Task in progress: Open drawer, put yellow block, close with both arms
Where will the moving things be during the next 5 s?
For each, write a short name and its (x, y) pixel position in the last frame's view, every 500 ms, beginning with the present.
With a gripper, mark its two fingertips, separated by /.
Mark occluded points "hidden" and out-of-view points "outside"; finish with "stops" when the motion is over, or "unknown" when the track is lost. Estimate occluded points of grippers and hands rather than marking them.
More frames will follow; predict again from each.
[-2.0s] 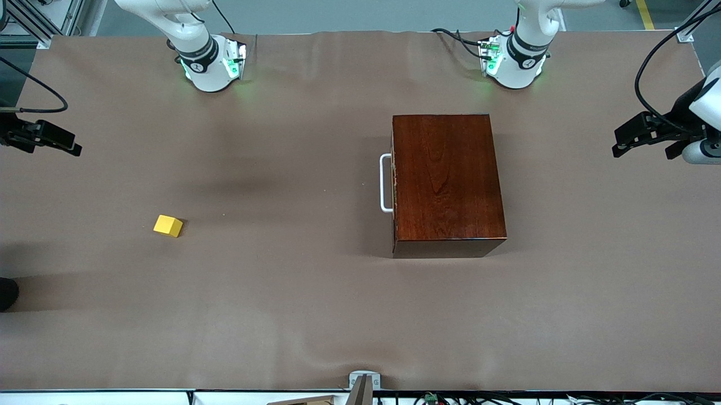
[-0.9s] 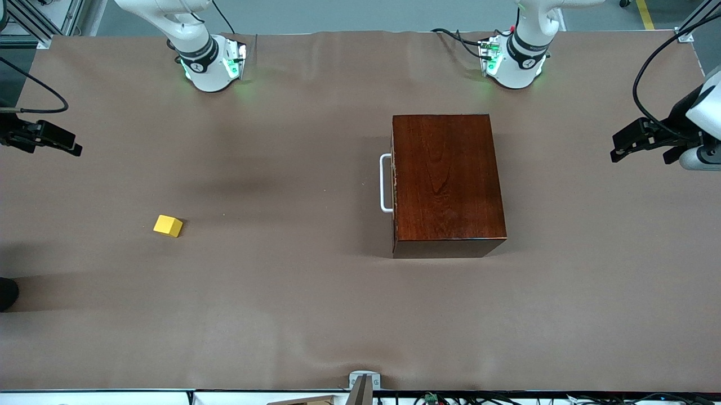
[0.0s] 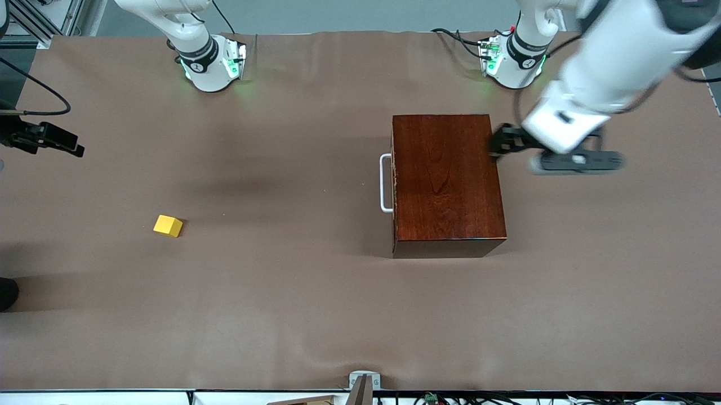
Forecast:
wooden drawer with white handle: (437, 185) (437, 185) (437, 185) (437, 185) (437, 185) (437, 185) (437, 185) (436, 185) (429, 185) (421, 185) (411, 185)
robot's left gripper: (496, 160)/(541, 159) (394, 144)/(436, 140) (348, 143)/(386, 141) (338, 158)/(372, 158) (345, 164)/(376, 168) (358, 175)/(388, 178) (356, 176)/(386, 179) (354, 180)/(383, 183) (343, 181)/(373, 184) (334, 182)/(365, 185) (326, 182)/(357, 185)
robot's right gripper: (39, 150)/(81, 153) (39, 150)/(81, 153) (40, 151)/(82, 154) (40, 152)/(83, 155) (49, 168)/(90, 171) (61, 190)/(100, 193) (80, 210)/(117, 214) (103, 223)/(137, 226) (124, 231)/(156, 233) (134, 231)/(165, 233) (136, 233)/(167, 235)

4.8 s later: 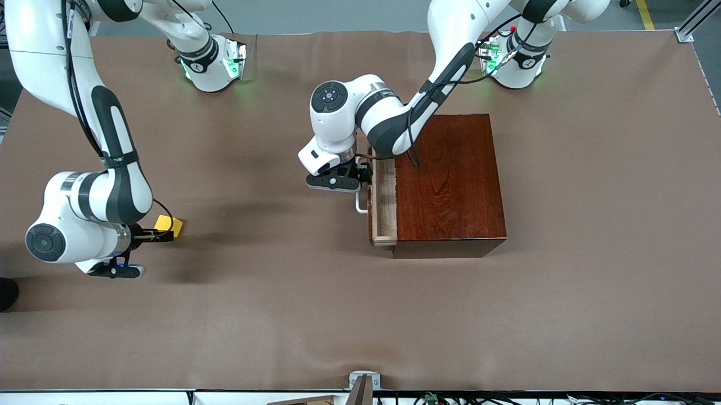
yellow block: (168, 226) (168, 226) (168, 226) (170, 227) (171, 225) (162, 227) (156, 234) (159, 240) (156, 233) (164, 215) (224, 205)
wooden drawer with white handle: (415, 185) (405, 185) (398, 185) (392, 185) (387, 185) stops
robot's left gripper: (328, 182)/(359, 185) (320, 182)/(351, 185) (311, 179)/(343, 183) (309, 180)/(340, 183) (302, 180)/(334, 184) (297, 179)/(329, 183) (297, 180)/(329, 183) (304, 176)/(338, 177) (312, 161)/(350, 155) (422, 159)/(464, 156) (503, 154)/(549, 158)
robot's right gripper: (138, 232)/(169, 234) (138, 234)/(167, 238) (148, 231)/(175, 236) (155, 223)/(181, 229) (161, 224)/(177, 227) (150, 222)/(167, 223) (142, 239)/(161, 237) (146, 241)/(166, 237) (150, 240)/(166, 228) (149, 219)/(162, 199) (215, 216)/(221, 193)

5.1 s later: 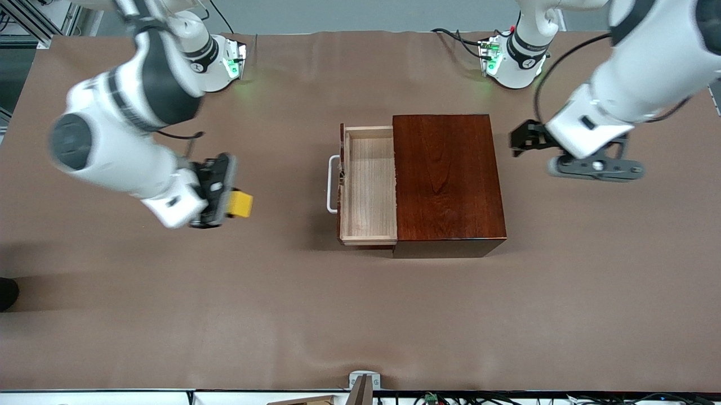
yellow block: (238, 204) (290, 200) (342, 196) (357, 197) (366, 187) stops
robot's left gripper: (517, 153)/(563, 157) (579, 157)/(625, 157) (596, 158)/(642, 157) (595, 161)/(640, 160) (595, 166)/(641, 166) (600, 168)/(646, 167) (599, 169)/(646, 168) (599, 169)/(646, 168) (590, 168)/(637, 168) (544, 155)/(592, 163) (463, 118)/(509, 137)
robot's right gripper: (231, 215)/(237, 192) (303, 209)/(302, 188) (342, 203)/(340, 184) (358, 205)/(357, 187) (367, 196)/(366, 179) (367, 197)/(366, 180) (372, 201)/(371, 178) (367, 201)/(366, 171) (308, 207)/(316, 172) (226, 215)/(246, 179) (122, 232)/(156, 200)

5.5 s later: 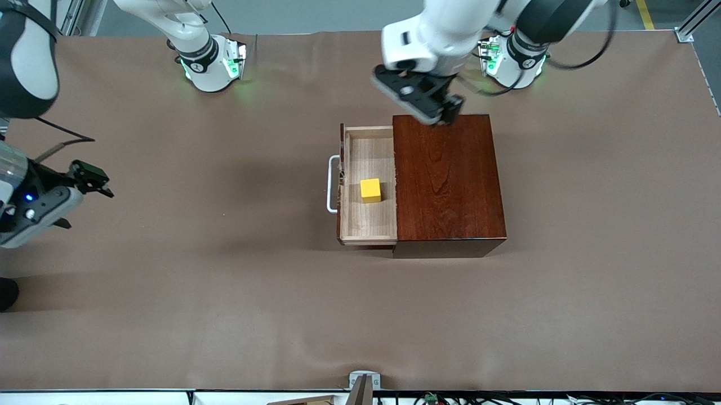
yellow block: (371, 190) (371, 190) (371, 190) (371, 190) (371, 190) (375, 190) (388, 190) hidden hidden hidden hidden
wooden drawer with white handle: (384, 185) (384, 185) (384, 185) (384, 185) (384, 185) (390, 185) (403, 185) (417, 185) (430, 185) (438, 185) (437, 185)
robot's left gripper: (400, 98)/(434, 123) (346, 119)/(368, 150) (319, 143)/(324, 174) (328, 165)/(326, 194) (332, 166)/(330, 195) (339, 167)/(338, 197) (353, 166)/(353, 196) (371, 165)/(371, 195) (390, 165)/(391, 195) (391, 164)/(392, 194) (384, 168)/(385, 198)
robot's right gripper: (71, 224)/(110, 196) (64, 188)/(106, 169) (72, 169)/(115, 164) (63, 163)/(105, 164) (53, 160)/(96, 162) stops

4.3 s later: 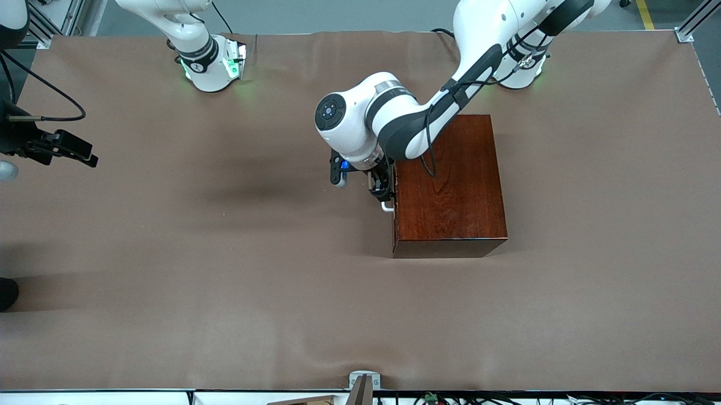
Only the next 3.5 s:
robot's left gripper: (391, 164)/(392, 195) (390, 164)/(391, 194) (368, 175)/(374, 203) (409, 190)/(434, 221) (520, 195)/(565, 221) (584, 171)/(639, 185) (603, 162)/(655, 161) (609, 159)/(659, 160)

